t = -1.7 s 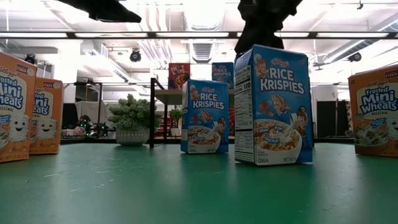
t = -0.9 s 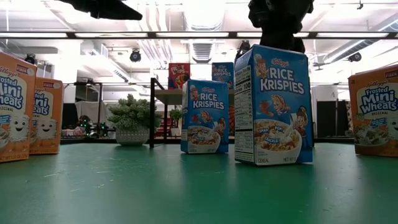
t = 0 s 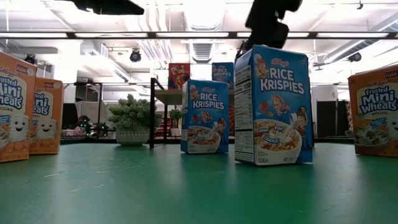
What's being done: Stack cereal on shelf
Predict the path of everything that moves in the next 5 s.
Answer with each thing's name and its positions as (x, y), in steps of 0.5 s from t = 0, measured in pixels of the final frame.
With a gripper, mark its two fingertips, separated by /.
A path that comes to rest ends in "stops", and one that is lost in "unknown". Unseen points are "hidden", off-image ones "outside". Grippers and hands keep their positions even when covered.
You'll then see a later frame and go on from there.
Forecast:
blue Rice Krispies box: (274, 105) (274, 105) (274, 105) (274, 105) (272, 104) (271, 60) (233, 24) (226, 51) (224, 68) (221, 71) (221, 72)
robot's right gripper: (252, 26)/(250, 46) outside/(242, 14) (290, 23)/(270, 49) (300, 57)/(275, 75) (292, 62)/(277, 73) (286, 27)/(277, 41) outside (231, 41)/(232, 44) (228, 56)/(229, 59) (225, 61)/(226, 64) (224, 50)/(226, 54)

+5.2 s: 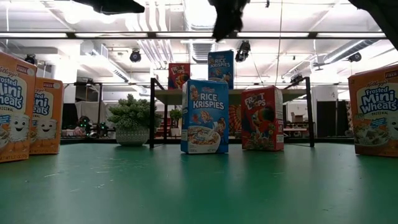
robot's right gripper: (213, 39)/(215, 43) (205, 51)/(205, 51) (208, 55)/(208, 55) (210, 56)/(210, 56) (211, 40)/(211, 40) (221, 54)/(221, 54) (226, 71)/(226, 71) (226, 75)/(226, 75) (228, 80)/(228, 80) (220, 77)/(221, 77) (220, 78)/(221, 78)

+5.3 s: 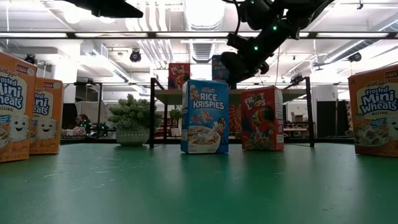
robot's left gripper: (142, 16)/(142, 16) (142, 16)/(142, 16) (142, 16)/(142, 16) (142, 15)/(142, 15) (143, 14)/(143, 14) (154, 36)/(154, 35) (166, 34)/(166, 34) (190, 29)/(190, 28) (202, 34)/(202, 34) (223, 59)/(223, 59) (218, 71)/(218, 71)
robot's right gripper: (227, 86)/(227, 86) (228, 86)/(228, 86) (226, 84)/(226, 84) (222, 82)/(222, 82) (222, 47)/(222, 47) (234, 54)/(234, 54) (242, 64)/(242, 64) (244, 58)/(244, 58) stops

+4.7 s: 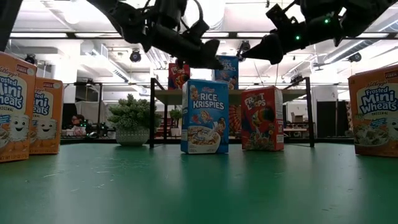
robot's left gripper: (221, 67)/(221, 67) (217, 71)/(217, 71) (216, 71)/(216, 71) (216, 71)/(216, 71) (216, 72)/(216, 72) (215, 72)/(215, 72) (215, 72)/(215, 72) (217, 67)/(217, 67) (206, 43)/(206, 43) (164, 35)/(164, 35) (163, 29)/(163, 29)
robot's right gripper: (242, 55)/(242, 55) (242, 55)/(242, 55) (242, 55)/(242, 55) (242, 55)/(242, 55) (242, 55)/(242, 55) (242, 55)/(242, 55) (242, 55)/(242, 55) (242, 55)/(242, 55) (236, 37)/(236, 37) outside (363, 44)/(364, 44)

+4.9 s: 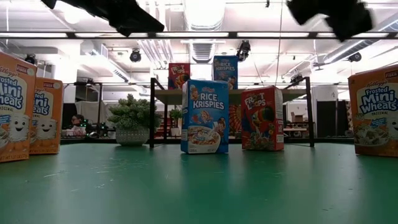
orange Frosted Mini Wheats box: (383, 110) (383, 110) (383, 110) (378, 102) (373, 94) (296, 27) (265, 31) (260, 57) (260, 70) (261, 73) (262, 77)
robot's right gripper: (345, 39)/(345, 40) (374, 41)/(380, 47) (393, 61)/outside (397, 81)/outside (393, 72)/outside outside/(317, 7) (272, 12)/(275, 18) (266, 50)/(265, 50) (263, 63)/(262, 63) (262, 63)/(261, 63) (254, 48)/(255, 49)

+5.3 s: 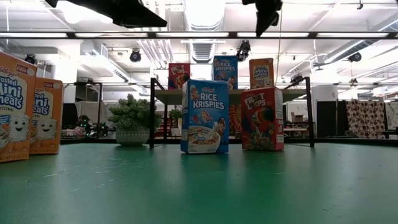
robot's left gripper: (165, 25)/(165, 25) (165, 20)/(165, 20) (160, 13)/(160, 13) (160, 13)/(160, 13) (159, 16)/(159, 16) stops
robot's right gripper: (257, 35)/(258, 37) (280, 62)/(280, 62) (274, 69)/(274, 69) (272, 73)/(272, 73) (274, 67)/(274, 67) (252, 83)/(253, 83) (258, 85)/(258, 85) (265, 89)/(266, 89) (255, 95)/(255, 95) (259, 95)/(259, 95) (262, 94)/(262, 94)

